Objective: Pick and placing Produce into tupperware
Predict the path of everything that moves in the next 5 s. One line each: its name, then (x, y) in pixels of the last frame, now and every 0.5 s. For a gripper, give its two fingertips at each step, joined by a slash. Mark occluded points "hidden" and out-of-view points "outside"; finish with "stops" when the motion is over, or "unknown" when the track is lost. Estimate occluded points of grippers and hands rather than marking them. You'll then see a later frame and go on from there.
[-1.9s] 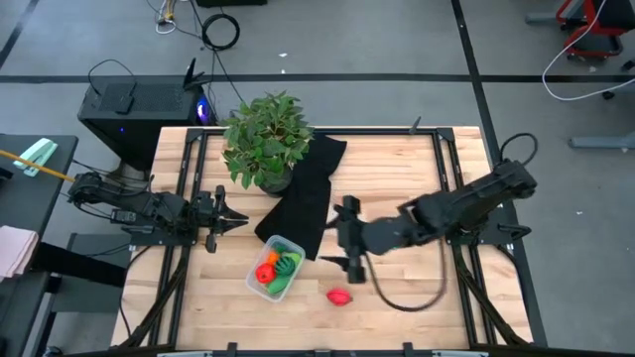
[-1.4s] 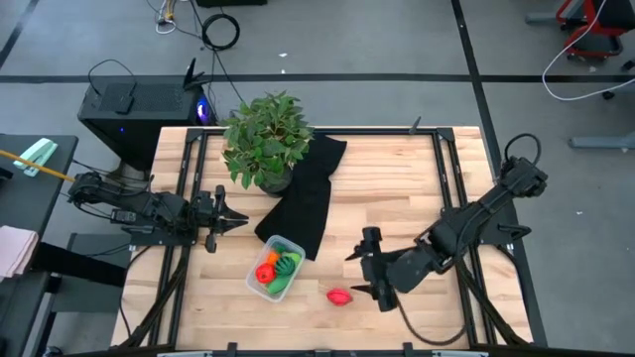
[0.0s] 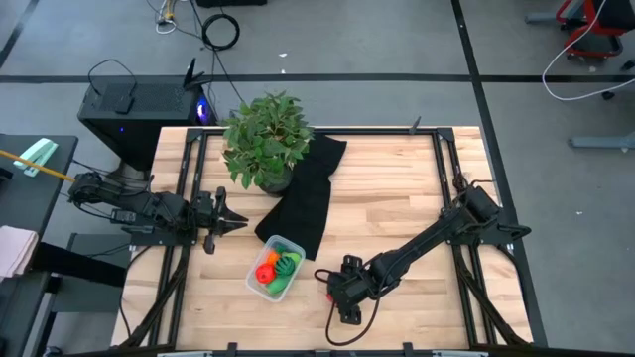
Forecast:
pinkish-red toy produce: (339, 297) hidden hidden hidden hidden hidden (317, 289) (301, 273) (286, 252) (280, 250) (278, 252)
robot's right gripper: (338, 308)/(339, 283) (340, 309)/(341, 285) (337, 310)/(339, 286) (338, 307)/(339, 289) (338, 305)/(339, 291) (329, 306)/(328, 290) (318, 298)/(317, 282) (303, 279)/(301, 263) (286, 262)/(282, 246) (277, 250)/(272, 235) (275, 261)/(270, 247)

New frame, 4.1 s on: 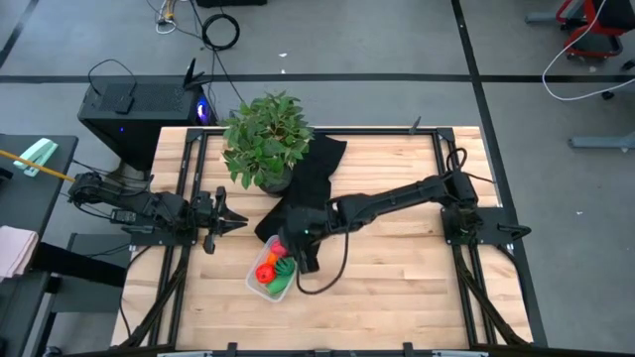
robot's right gripper: (284, 257)/(280, 242) (275, 254)/(271, 239) (274, 262)/(269, 248) (276, 264)/(271, 249) (280, 266)/(273, 249) (280, 262)/(273, 244) (301, 238)/(295, 218) (389, 228)/(384, 209) (387, 235)/(382, 215) (396, 211)/(393, 192) (398, 209)/(396, 193)

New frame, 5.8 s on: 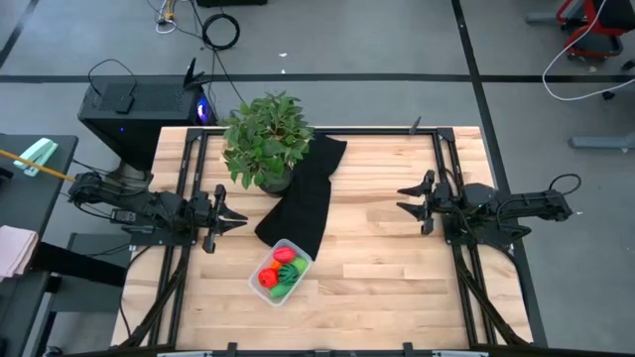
robot's left gripper: (248, 219)/(247, 223) (248, 219)/(247, 223) (247, 221)/(247, 221) (245, 209)/(245, 209) (245, 201)/(245, 201) (248, 207)/(248, 207) stops
robot's right gripper: (396, 203)/(397, 191) (396, 209)/(395, 202) (395, 206)/(395, 205) (395, 205)/(395, 205) (395, 205)/(395, 205) (395, 201)/(395, 201) stops

